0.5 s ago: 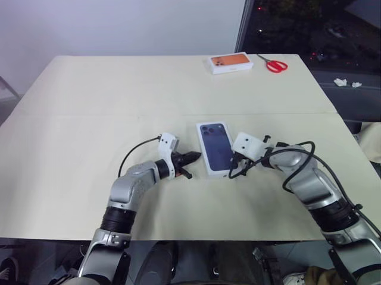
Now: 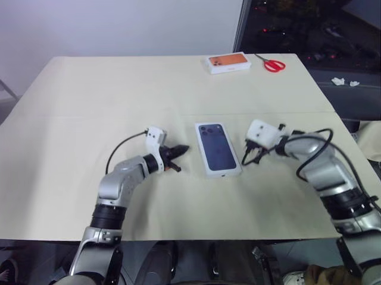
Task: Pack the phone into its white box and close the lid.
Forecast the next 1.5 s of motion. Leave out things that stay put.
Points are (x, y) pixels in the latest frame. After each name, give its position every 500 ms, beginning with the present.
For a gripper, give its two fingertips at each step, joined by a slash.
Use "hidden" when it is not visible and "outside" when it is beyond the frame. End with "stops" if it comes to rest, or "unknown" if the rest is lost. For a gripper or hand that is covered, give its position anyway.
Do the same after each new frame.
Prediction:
left gripper: (189, 147)/(186, 150) (208, 140)/(204, 144) (201, 148)/(198, 151) (146, 134)/(160, 145)
right gripper: (245, 147)/(248, 153) (226, 137)/(233, 156) (224, 148)/(232, 166) (226, 131)/(214, 150)

